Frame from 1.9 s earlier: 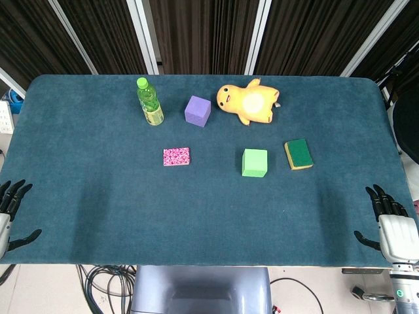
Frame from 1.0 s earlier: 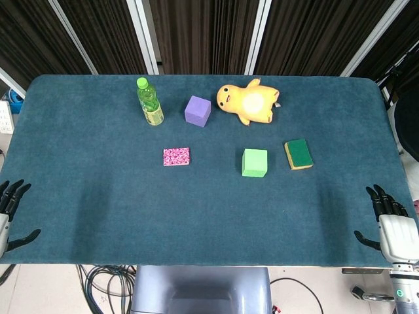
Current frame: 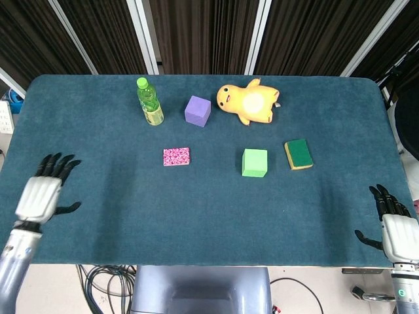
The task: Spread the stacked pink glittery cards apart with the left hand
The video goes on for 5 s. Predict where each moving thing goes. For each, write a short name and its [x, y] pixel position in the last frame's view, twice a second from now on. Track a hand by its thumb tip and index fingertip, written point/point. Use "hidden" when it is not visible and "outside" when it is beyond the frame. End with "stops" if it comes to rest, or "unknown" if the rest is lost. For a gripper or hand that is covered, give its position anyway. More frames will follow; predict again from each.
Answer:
left hand: [80, 203]/[81, 161] [122, 183]/[126, 145] [156, 170]/[162, 136] [170, 169]/[174, 141] [174, 170]/[176, 146] [177, 168]/[178, 147] [176, 167]/[177, 147] stops

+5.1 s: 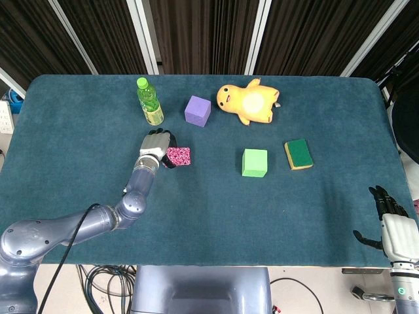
pink glittery card: [177, 156] [179, 160] [191, 170] [198, 175] [205, 175] stops
left hand: [174, 166]/[175, 147] [176, 171]/[178, 150] [187, 181]/[191, 159] [194, 186]/[197, 164] [201, 186]/[204, 165] [202, 187]/[207, 166] [200, 185]/[205, 163] [202, 185]/[207, 163] [204, 187]/[209, 165] stops

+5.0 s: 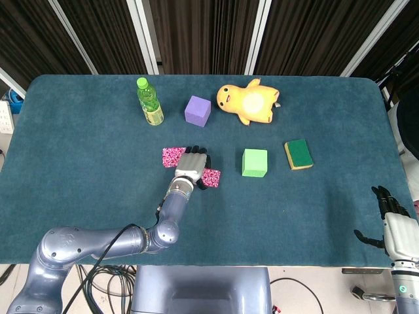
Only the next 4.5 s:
pink glittery card: [207, 177] [206, 176] [206, 174] [205, 175] [189, 180] [174, 186] [173, 190] stops
left hand: [206, 188]/[210, 167] [205, 187]/[209, 167] [204, 185]/[208, 164] [203, 186]/[207, 165] [187, 190]/[192, 169] [172, 198]/[178, 177] [170, 202]/[176, 181] [170, 202]/[177, 175] [168, 184]/[174, 149] [109, 191]/[111, 145]

